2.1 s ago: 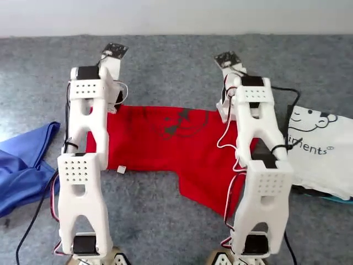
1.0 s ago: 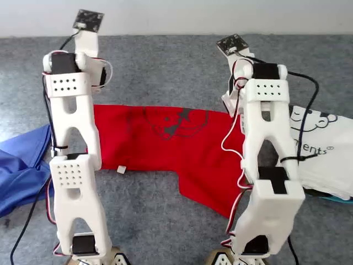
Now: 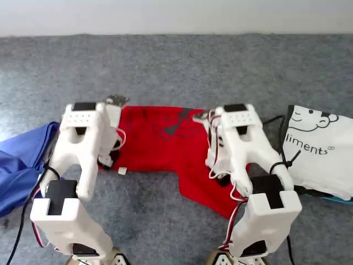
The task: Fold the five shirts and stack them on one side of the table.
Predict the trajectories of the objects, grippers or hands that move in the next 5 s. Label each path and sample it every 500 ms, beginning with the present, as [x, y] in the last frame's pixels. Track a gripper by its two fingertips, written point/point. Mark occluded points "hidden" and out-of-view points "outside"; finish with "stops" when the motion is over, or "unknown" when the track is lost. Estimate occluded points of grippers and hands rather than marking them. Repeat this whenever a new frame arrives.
red shirt: [176, 148] [176, 148] [176, 148] [176, 148] [176, 148] [176, 148] [175, 145] [172, 141] [170, 138] stops
left gripper: [114, 167]/[103, 164] [136, 168]/[127, 164] [159, 170]/[150, 164] [181, 171]/[174, 165] [214, 200]/[206, 187] [215, 208]/[212, 200] [218, 191]/[216, 187] [217, 169]/[213, 164] [209, 150]/[202, 143] [205, 135]/[197, 128] [204, 150]/[196, 142]
right gripper: [221, 185]/[231, 181] [246, 191]/[256, 189] [271, 197]/[281, 197] [296, 203]/[306, 204] [306, 208]/[316, 209] stops

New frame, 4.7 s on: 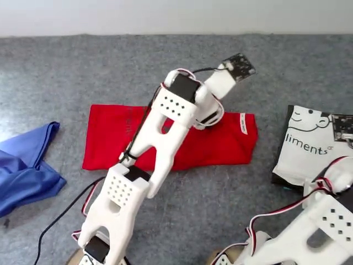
red shirt: [169, 137] [169, 137] [168, 137] [168, 137] [168, 137] [168, 137] [168, 137] [158, 134] [153, 132] [164, 131] [174, 131]
left gripper: [204, 130]/[197, 123] [204, 163]/[196, 155] [196, 147]/[188, 140] [172, 133]/[164, 127] [126, 119]/[115, 117] [101, 131]/[87, 129] [102, 137]/[86, 134] [95, 128]/[85, 126] [94, 118]/[90, 116] [120, 111]/[116, 109] [153, 116]/[150, 114]

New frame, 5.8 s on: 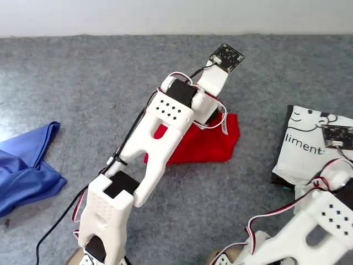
red shirt: [190, 131] [191, 132] [191, 134] [191, 135] [191, 137] [191, 138] [191, 139] stops
left gripper: [206, 123]/[203, 120] [202, 133]/[199, 131] [198, 144]/[195, 141] [208, 152]/[204, 148] [211, 153]/[204, 147] [193, 145]/[187, 141] [223, 171]/[219, 165] [217, 174]/[212, 169] [210, 178]/[205, 173] [162, 152]/[155, 148] [114, 125]/[105, 123]
right gripper: [298, 213]/[308, 214] [298, 213]/[308, 214] [298, 213]/[308, 214] [298, 213]/[308, 214] [298, 213]/[308, 214] [298, 213]/[308, 214] [298, 213]/[308, 214] [298, 213]/[308, 214] [298, 213]/[308, 214] [268, 179]/[278, 179] [238, 146]/[248, 144]

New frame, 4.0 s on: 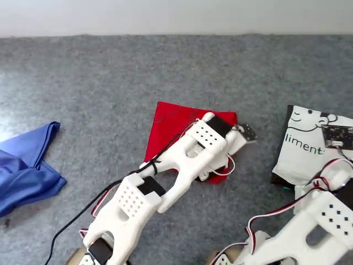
red shirt: [190, 141] [190, 141] [190, 141] [190, 141] [190, 141] [190, 141] [190, 141] [195, 137] stops
left gripper: [210, 178]/[205, 173] [162, 152]/[155, 148] [114, 125]/[105, 123] [74, 125]/[64, 124] [63, 126]/[53, 125] [64, 128]/[54, 127] stops
right gripper: [298, 213]/[308, 214] [268, 179]/[278, 179] [238, 146]/[248, 144] [223, 118]/[234, 116] [220, 118]/[230, 116] [221, 118]/[229, 117] [222, 119]/[227, 117] [231, 114]/[235, 113] [232, 112]/[239, 110] [218, 117]/[228, 114] [212, 132]/[226, 129]

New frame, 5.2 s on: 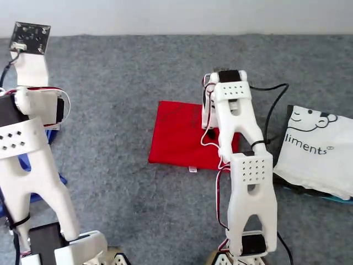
red shirt: [196, 136] [195, 136] [210, 135] [209, 126] [208, 119] [208, 119] [208, 119] [212, 118] [235, 116] [258, 113] [281, 115]
right gripper: [211, 138]/[226, 136] [209, 140]/[223, 134] [237, 124]/[243, 113] [229, 111]/[237, 103] [218, 100]/[230, 95] [201, 98]/[217, 100] [198, 112]/[212, 117] [210, 113]/[216, 116] [234, 112]/[239, 115] [258, 112]/[263, 114] [284, 115]/[288, 115]

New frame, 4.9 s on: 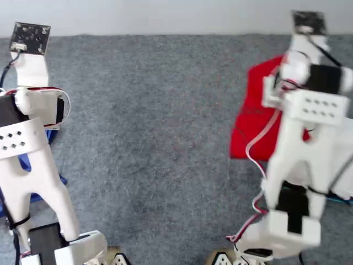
red shirt: [276, 112] [300, 128] [320, 145] [320, 149] stops
left gripper: [66, 130]/[56, 129] [66, 131]/[56, 130] [66, 131]/[56, 130] [66, 131]/[56, 130] [50, 139]/[36, 139] [45, 141]/[30, 142] [53, 140]/[40, 141] [56, 128]/[45, 129] [55, 119]/[44, 120] [60, 128]/[46, 130] [56, 133]/[46, 134]
right gripper: [277, 112]/[282, 113] [308, 125]/[312, 126] [335, 137]/[339, 137] [331, 143]/[339, 145] [315, 162]/[325, 163] [302, 179]/[312, 180] [294, 190]/[304, 191] [294, 192]/[304, 193] stops

